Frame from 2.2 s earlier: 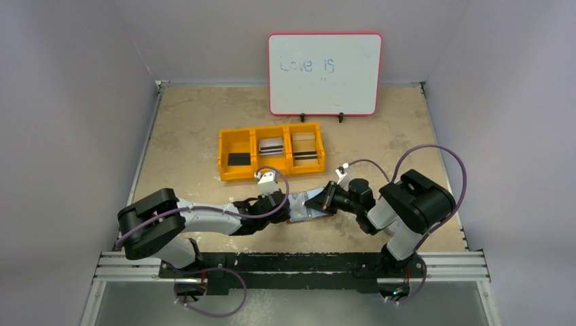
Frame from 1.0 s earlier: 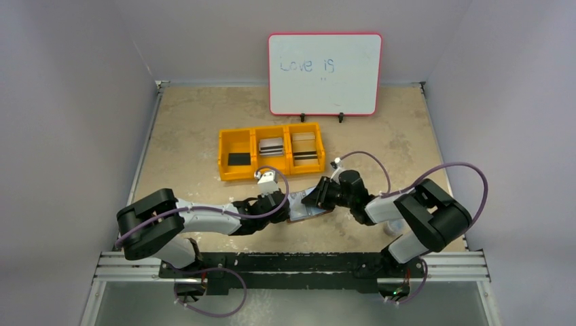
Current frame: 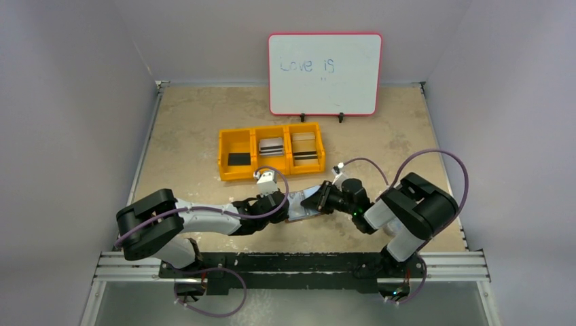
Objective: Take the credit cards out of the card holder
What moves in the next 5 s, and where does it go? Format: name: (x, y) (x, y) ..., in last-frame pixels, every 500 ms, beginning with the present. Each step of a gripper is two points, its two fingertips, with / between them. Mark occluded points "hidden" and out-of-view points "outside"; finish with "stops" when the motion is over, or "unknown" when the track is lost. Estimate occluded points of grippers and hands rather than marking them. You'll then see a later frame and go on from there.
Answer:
brown card holder with clear sleeves: (308, 204) (306, 206) (302, 208) (302, 209) (305, 211) (304, 212) stops
robot's left gripper: (287, 209)/(288, 209) (285, 209)/(286, 209) (283, 211)/(284, 211) (281, 215)/(285, 215) (285, 211)/(286, 211) (284, 212)/(285, 212) (274, 214)/(282, 214) (271, 206)/(280, 205) (286, 203)/(295, 202) (287, 210)/(289, 209) (287, 211)/(288, 211)

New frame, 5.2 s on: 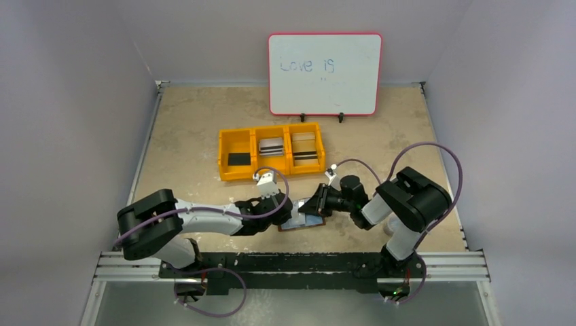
silver credit card: (294, 213) (296, 215) (309, 204) (322, 185) (311, 157) (282, 141) (270, 146) stops
robot's left gripper: (288, 211)/(289, 211) (288, 212)/(289, 212) (286, 212)/(287, 212) (276, 211)/(280, 211) (255, 198)/(267, 195) (221, 205)/(241, 196) (215, 206)/(236, 195) (212, 206)/(233, 195) (211, 206)/(232, 195) (211, 206)/(232, 195) (217, 205)/(238, 194)
robot's right gripper: (298, 210)/(300, 211) (302, 213)/(302, 213) (310, 208)/(310, 208) (329, 179)/(329, 179) (316, 158)/(316, 158) (278, 137)/(278, 137) (273, 139)/(273, 139) (272, 139)/(272, 139) (271, 137)/(271, 136) (268, 139)/(268, 137) (268, 139)/(274, 129)

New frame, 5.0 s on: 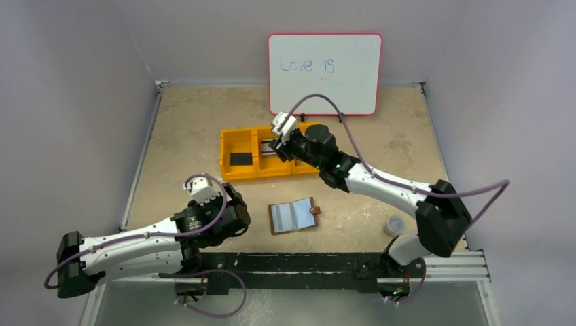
robot's left gripper: (218, 205)/(239, 194) (230, 205)/(251, 195) (222, 201)/(243, 190) (217, 200)/(239, 187) (220, 199)/(241, 187) (235, 199)/(257, 189) (266, 201)/(287, 195) (289, 203)/(305, 198) (306, 197)/(319, 193) (313, 202)/(324, 198) (305, 194)/(319, 190)
robot's right gripper: (269, 144)/(276, 134) (281, 209)/(290, 205) (278, 221)/(291, 212) (277, 224)/(291, 215) (283, 218)/(283, 218) (292, 211)/(292, 211) (294, 211)/(294, 211) (296, 210)/(296, 210) (317, 203)/(321, 204) (331, 201)/(334, 202) (309, 208)/(311, 208)

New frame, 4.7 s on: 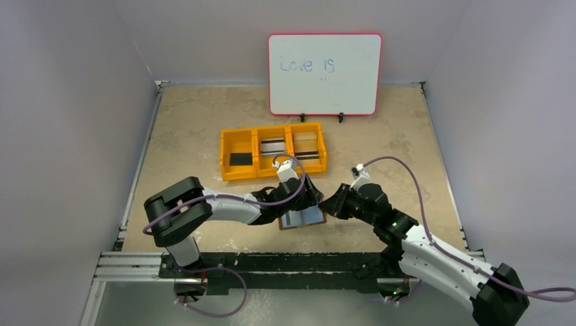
robot's left gripper: (309, 198)/(322, 195) (299, 192)/(314, 188) (272, 197)/(290, 192) (272, 212)/(288, 209) (278, 212)/(283, 212) (283, 210)/(284, 209) (286, 212)/(287, 212) (287, 213)/(288, 213) (286, 213)/(287, 213) (280, 214)/(289, 213) (289, 214)/(292, 214)
robot's right gripper: (319, 205)/(321, 205) (304, 211)/(306, 211) (298, 210)/(302, 210) (295, 210)/(299, 210) (295, 209)/(298, 209) (298, 208)/(302, 210) (302, 205)/(306, 207) (304, 207)/(306, 209) (304, 210)/(305, 211) (304, 211)/(305, 212) (306, 210)/(309, 212)

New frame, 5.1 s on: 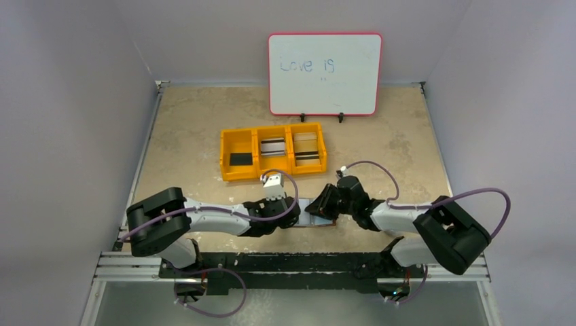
grey credit card with black stripe: (302, 213) (304, 212) (306, 212) (305, 212) (303, 213) (306, 213) (309, 212) (311, 211) (316, 209) (320, 208) (326, 209)
robot's right gripper: (306, 209)/(308, 211) (308, 211)/(308, 211) (311, 210)/(311, 210) (314, 212)/(314, 212) (309, 212)/(309, 212) (310, 211)/(310, 211) (315, 208)/(315, 208) (318, 208)/(319, 208) (316, 207)/(317, 208) (322, 204)/(322, 204) (331, 205)/(331, 205)

